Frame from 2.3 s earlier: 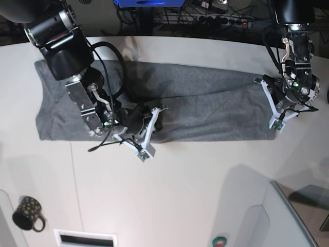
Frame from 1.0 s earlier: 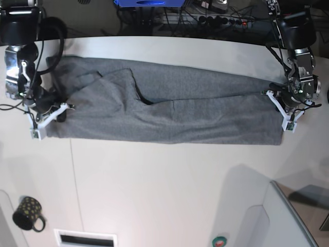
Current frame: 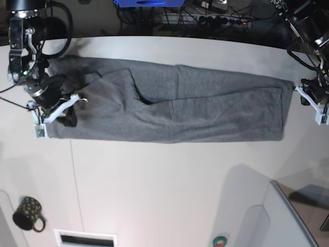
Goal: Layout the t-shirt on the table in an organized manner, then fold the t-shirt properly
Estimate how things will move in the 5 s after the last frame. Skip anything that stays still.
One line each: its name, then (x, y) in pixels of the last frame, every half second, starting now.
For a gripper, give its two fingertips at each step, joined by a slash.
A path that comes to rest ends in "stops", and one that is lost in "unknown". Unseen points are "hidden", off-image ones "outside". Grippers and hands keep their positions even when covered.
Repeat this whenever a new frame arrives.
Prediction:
grey t-shirt: (160, 103) (160, 103) (160, 103) (160, 103) (160, 103) (160, 103) (169, 101) (161, 101) (152, 101) (148, 101) (146, 101)
robot's left gripper: (305, 103)/(305, 103) (306, 101)/(284, 104) (297, 98)/(279, 103) (294, 107)/(275, 110) (282, 111)/(263, 115) (272, 109)/(267, 110) (280, 110)/(278, 110) (269, 111)/(267, 110) (218, 106)/(216, 105) (189, 112)/(187, 111) (183, 114)/(182, 113)
robot's right gripper: (74, 128)/(73, 128) (76, 122)/(75, 122) (74, 121)/(74, 121) (75, 120)/(74, 120) (74, 118)/(74, 118) (74, 118)/(74, 118) (73, 112)/(72, 112) (73, 113)/(72, 113) (72, 115)/(72, 115) (72, 116)/(72, 116) (72, 121)/(71, 121)

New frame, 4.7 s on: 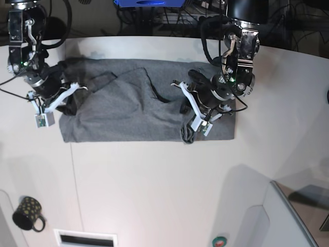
robot's left gripper: (185, 113)/(183, 112) (181, 113)/(179, 112) (179, 116)/(177, 115) (171, 111)/(170, 110) (174, 114)/(172, 112) (175, 110)/(173, 109) (175, 110)/(173, 109) (174, 111)/(172, 110) (167, 110)/(154, 99) (152, 107)/(139, 95) (174, 120)/(174, 120)
robot's right gripper: (72, 117)/(71, 117) (72, 123)/(71, 123) (72, 123)/(71, 123) (72, 123)/(71, 123) (71, 126)/(71, 127) (72, 129)/(72, 129) stops

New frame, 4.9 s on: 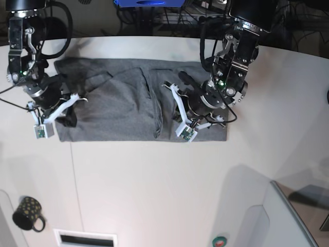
grey t-shirt: (142, 100) (142, 100) (142, 100) (142, 100) (142, 100) (142, 100) (142, 100) (143, 100) (146, 102) (150, 105) (155, 108)
robot's left gripper: (175, 119)/(175, 118) (159, 120)/(159, 120) (262, 98)/(262, 98) (274, 93)/(274, 93) (254, 110)/(254, 110) (246, 113)/(246, 113) (241, 114)/(241, 114) (226, 116)/(226, 116) (219, 117)/(219, 117) (212, 119)/(212, 119) (202, 121)/(201, 121)
robot's right gripper: (72, 129)/(72, 129) (73, 129)/(72, 129) (45, 132)/(36, 126) (54, 115)/(45, 108) (68, 107)/(58, 100) (65, 110)/(53, 104) (88, 106)/(76, 103) (94, 107)/(82, 104) (91, 103)/(91, 103) (102, 119)/(101, 119) (135, 122)/(134, 122)

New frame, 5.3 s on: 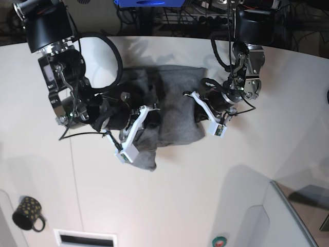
grey t-shirt: (159, 111) (162, 110) (163, 108) (163, 108) (168, 107) (173, 105) (175, 103) stops
robot's left gripper: (193, 118)/(193, 118) (195, 119)/(195, 119) (198, 118)/(197, 118) (231, 122)/(231, 122) (294, 101)/(294, 101) (300, 98)/(300, 98) (305, 88)/(305, 88) (297, 90)/(297, 90) (258, 90)/(257, 90) (265, 94)/(265, 94) (251, 90)/(251, 89)
robot's right gripper: (156, 127)/(155, 127) (165, 121)/(164, 122) (170, 115)/(168, 115) (180, 116)/(160, 117) (202, 105)/(182, 113) (215, 96)/(196, 107) (233, 100)/(213, 116) (172, 115)/(171, 115) (171, 97)/(171, 97) (178, 106)/(178, 106) (135, 109)/(135, 109)

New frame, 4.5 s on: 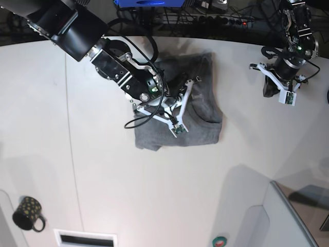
grey t-shirt: (176, 103) (176, 103) (178, 105) (176, 113) (174, 117) (174, 117) (174, 113) stops
robot's left gripper: (266, 95)/(265, 95) (248, 90)/(248, 90) (217, 112)/(217, 112) (198, 150)/(198, 150) (227, 162)/(227, 162) (182, 109)/(182, 109) (180, 85)/(180, 85) (172, 89)/(172, 89) (175, 81)/(175, 81) (176, 82)/(175, 82) (180, 87)/(180, 87)
robot's right gripper: (180, 107)/(180, 107) (130, 109)/(130, 109) (130, 80)/(130, 81) (165, 81)/(165, 81) (149, 83)/(149, 83) (112, 105)/(111, 105) (113, 124)/(110, 125) (126, 122)/(110, 127) (135, 118)/(120, 123) (121, 122)/(120, 123) (121, 123)/(120, 123)

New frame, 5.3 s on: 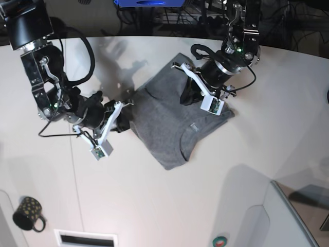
grey t-shirt: (175, 110) (174, 111) (176, 110) (173, 111) (169, 116) (165, 121) (162, 120) (160, 119) (157, 118) stops
robot's left gripper: (185, 101)/(185, 101) (189, 87)/(189, 87) (207, 95)/(207, 95) (218, 117)/(217, 117) (202, 153)/(202, 153) (207, 139)/(207, 139) (193, 111)/(193, 111) (193, 111)/(193, 111) (205, 119)/(205, 119) (218, 85)/(218, 84) (180, 101)/(180, 101)
robot's right gripper: (129, 130)/(128, 131) (127, 119)/(126, 119) (132, 140)/(131, 140) (123, 125)/(122, 125) (123, 107)/(122, 107) (123, 99)/(122, 100) (152, 103)/(151, 103) (137, 95)/(136, 96) (119, 94)/(118, 95) (124, 96)/(123, 97) (122, 97)/(121, 98)

